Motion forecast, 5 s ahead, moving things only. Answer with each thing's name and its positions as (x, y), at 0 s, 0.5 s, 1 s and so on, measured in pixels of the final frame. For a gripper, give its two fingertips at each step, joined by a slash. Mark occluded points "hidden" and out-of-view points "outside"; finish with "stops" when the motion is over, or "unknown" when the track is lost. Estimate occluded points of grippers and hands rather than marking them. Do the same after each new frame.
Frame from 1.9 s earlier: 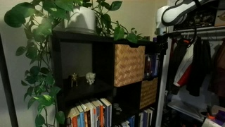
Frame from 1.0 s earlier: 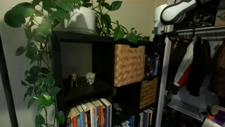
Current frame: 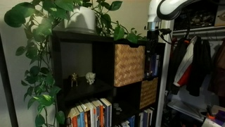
gripper: (152, 53)/(148, 55) (146, 50)/(142, 53) (139, 46)/(136, 49) (132, 47)/(130, 51) (129, 49)/(129, 53) (130, 49)/(130, 52) (134, 49)/(135, 51) (137, 49)/(138, 51) (138, 45)/(136, 46) (142, 42)/(137, 44) (144, 42)/(139, 43)

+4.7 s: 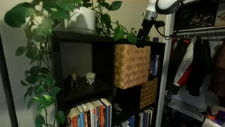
gripper: (143, 41)/(138, 42) (144, 44)/(139, 46) (144, 47)/(138, 49) (144, 51)/(138, 53) (143, 53)/(139, 55) (142, 53)/(141, 54) (142, 49)/(141, 49) (143, 44)/(142, 45) (143, 45)/(141, 45) (141, 48)/(136, 49) (138, 50)/(133, 51)

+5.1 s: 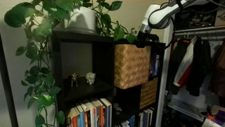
white soft toy: hidden hidden hidden (140, 45) (141, 42) (143, 37) (143, 35) (141, 36) stops
gripper: (138, 50)/(133, 51) (136, 53)/(133, 53) (135, 51)/(133, 51) (138, 47)/(137, 47) (140, 40)/(139, 40) (143, 34)/(142, 34) (143, 31)/(142, 31) (140, 34)/(139, 34) (139, 35)/(136, 35) (142, 31)/(137, 32) (145, 32)/(139, 32)

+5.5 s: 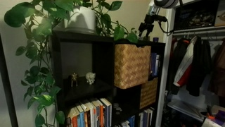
gripper: (146, 37)/(140, 37) (145, 43)/(139, 43) (144, 47)/(137, 47) (142, 48)/(136, 49) (142, 49)/(137, 51) (142, 50)/(137, 51) (142, 50)/(139, 50) (140, 49)/(140, 49) (138, 50)/(138, 50) (142, 48)/(140, 48) (148, 47)/(144, 47)

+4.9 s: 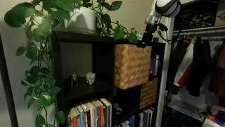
gripper: (146, 47)/(143, 47) (149, 47)/(145, 47) (144, 44)/(140, 45) (143, 45)/(140, 47) (143, 47)/(140, 51) (143, 49)/(141, 53) (143, 51)/(141, 54) (141, 52)/(140, 54) (141, 51)/(140, 52) (144, 47)/(143, 47) (144, 40)/(143, 40)

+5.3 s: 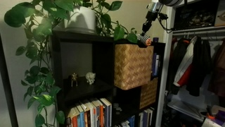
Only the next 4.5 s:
striped toy with orange face: (146, 40) (142, 35) (137, 36) stops
gripper: (143, 36)/(143, 36) (141, 30)/(140, 31) (135, 32)/(134, 33) (135, 31)/(133, 33) (139, 29)/(135, 31) (143, 29)/(139, 30) (147, 32)/(143, 31) (152, 37)/(146, 36) (152, 44)/(148, 43) (147, 52)/(147, 52)

